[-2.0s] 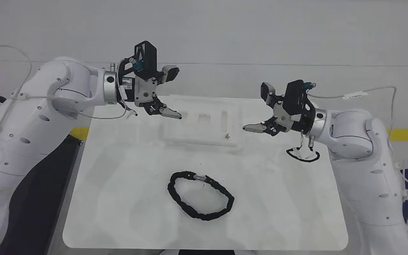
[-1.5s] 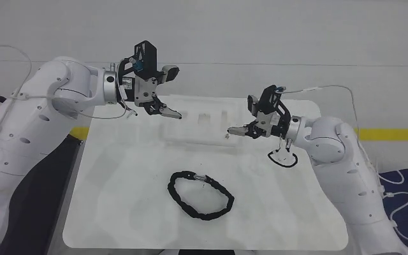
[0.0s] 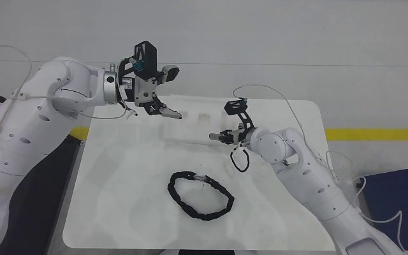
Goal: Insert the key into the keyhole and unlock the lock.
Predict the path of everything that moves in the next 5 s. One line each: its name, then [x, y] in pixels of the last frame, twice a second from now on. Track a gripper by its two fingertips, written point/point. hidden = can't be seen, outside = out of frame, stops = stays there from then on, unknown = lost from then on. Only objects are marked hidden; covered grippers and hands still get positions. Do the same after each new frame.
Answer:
small metal key: hidden hidden hidden hidden hidden hidden hidden [237, 128] [250, 123] [261, 118] [265, 115]
robot's left gripper: [177, 70]/[180, 118] [177, 70]/[180, 118] [177, 70]/[180, 118] [177, 70]/[180, 118] [177, 70]/[180, 118] [177, 70]/[180, 118] [177, 70]/[180, 118] [177, 70]/[180, 118] [177, 70]/[180, 118] [177, 70]/[180, 118] [180, 81]/[183, 128]
robot's right gripper: [209, 137]/[238, 130] [206, 141]/[237, 137] [209, 138]/[236, 135] [215, 136]/[230, 135] [223, 137]/[227, 137] [228, 133]/[229, 133] [235, 131]/[235, 131] [240, 129]/[241, 129] [264, 122]/[264, 122] [272, 119]/[272, 119] [272, 119]/[272, 119]

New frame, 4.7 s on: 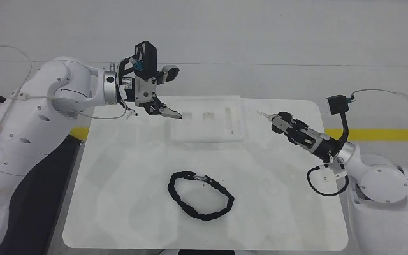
small metal key: [265, 115] [265, 115] [265, 115] [265, 115] [265, 115] [265, 115] [265, 115] [265, 115] [265, 120] [264, 126] [264, 131]
black chain lock: [201, 196] [201, 196] [201, 196] [201, 196] [201, 196] [201, 196] [201, 196] [201, 196] [204, 191] [207, 186] [210, 182]
robot's left gripper: [177, 70]/[180, 118] [184, 97]/[187, 142] [192, 135]/[190, 177] [195, 153]/[190, 193] [195, 153]/[190, 193] [197, 156]/[190, 194] [202, 157]/[195, 193] [202, 163]/[196, 192] [204, 175]/[204, 176] [211, 169]/[211, 170] [215, 170]/[215, 171]
robot's right gripper: [272, 119]/[272, 119] [272, 119]/[272, 119] [272, 119]/[272, 119] [272, 119]/[272, 119] [272, 119]/[272, 119] [272, 119]/[272, 119] [272, 119]/[272, 119] [272, 119]/[272, 119] [272, 119]/[272, 119] [272, 119]/[272, 119] [272, 133]/[272, 133]

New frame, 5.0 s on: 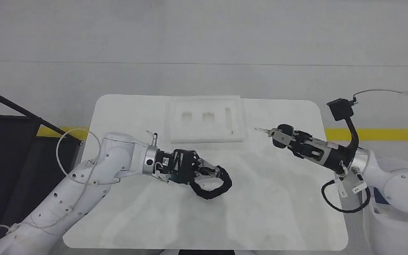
small metal key: [264, 131] [264, 149] [258, 149] [254, 149] [253, 154] [251, 158] [247, 158] [247, 156] stops
black chain lock: [210, 182] [210, 168] [210, 162] [212, 160] [216, 159] [221, 156] stops
robot's left gripper: [215, 170]/[215, 171] [220, 160]/[220, 161] [221, 152]/[221, 153] [222, 150]/[222, 151] [228, 153]/[227, 154] [232, 147]/[232, 149] [235, 148]/[234, 149] stops
robot's right gripper: [272, 133]/[272, 133] [272, 151]/[272, 151] [264, 148]/[264, 148] [262, 149]/[262, 149] [261, 162]/[261, 162] [259, 162]/[259, 161] [253, 160]/[254, 159] [253, 157]/[254, 157] [254, 155]/[254, 155] [251, 155]/[251, 154] [250, 155]/[250, 155]

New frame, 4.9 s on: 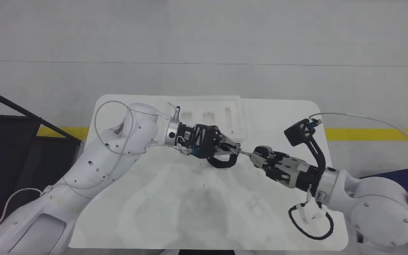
small metal key: [247, 154] [248, 152] [247, 152] [248, 147] [249, 143] [250, 138] [251, 138] [249, 139] [246, 140] [242, 143] [244, 150]
black chain lock: [222, 154] [224, 154] [226, 154] [223, 154] [221, 150] [219, 146] [218, 146] [217, 148] [215, 149] [213, 150] [213, 156]
robot's left gripper: [236, 147]/[236, 148] [238, 146]/[238, 147] [240, 146]/[240, 148] [236, 142]/[235, 144] [230, 133]/[230, 135] [234, 135]/[234, 136] [234, 138]/[234, 139] [236, 137]/[236, 138] [235, 138]/[235, 139] [229, 142]/[228, 143] [230, 148]/[230, 149]
robot's right gripper: [250, 155]/[250, 155] [250, 153]/[250, 153] [247, 154]/[247, 154] [246, 167]/[269, 139] [236, 184]/[261, 138] [228, 191]/[253, 143] [229, 185]/[256, 139] [225, 188]/[251, 142] [228, 183]/[254, 139] [236, 186]/[258, 138] [237, 190]/[255, 138]

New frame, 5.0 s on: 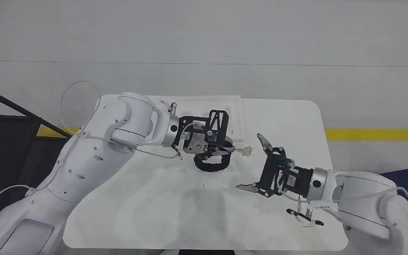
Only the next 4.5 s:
small metal key: [244, 150] [242, 152] [241, 153] [240, 155] [237, 157] [228, 167] [233, 182] stops
black chain lock: [213, 156] [210, 159] [210, 160] [210, 161] [213, 165] [209, 168] [208, 175] [208, 179] stops
robot's left gripper: [230, 148]/[230, 149] [228, 150]/[227, 151] [227, 151]/[227, 152] [226, 152]/[226, 153] [226, 152]/[226, 154] [217, 163]/[217, 164] [223, 180]/[222, 185] [226, 133]/[219, 173] [204, 77]/[199, 126] unknown
robot's right gripper: [237, 190]/[255, 138] [239, 177]/[254, 129] [239, 159]/[244, 145] [237, 158]/[237, 157] [236, 156]/[236, 155] [253, 170]/[272, 125] [263, 170]/[285, 125] [259, 165]/[277, 121] [259, 127]/[273, 85] unknown

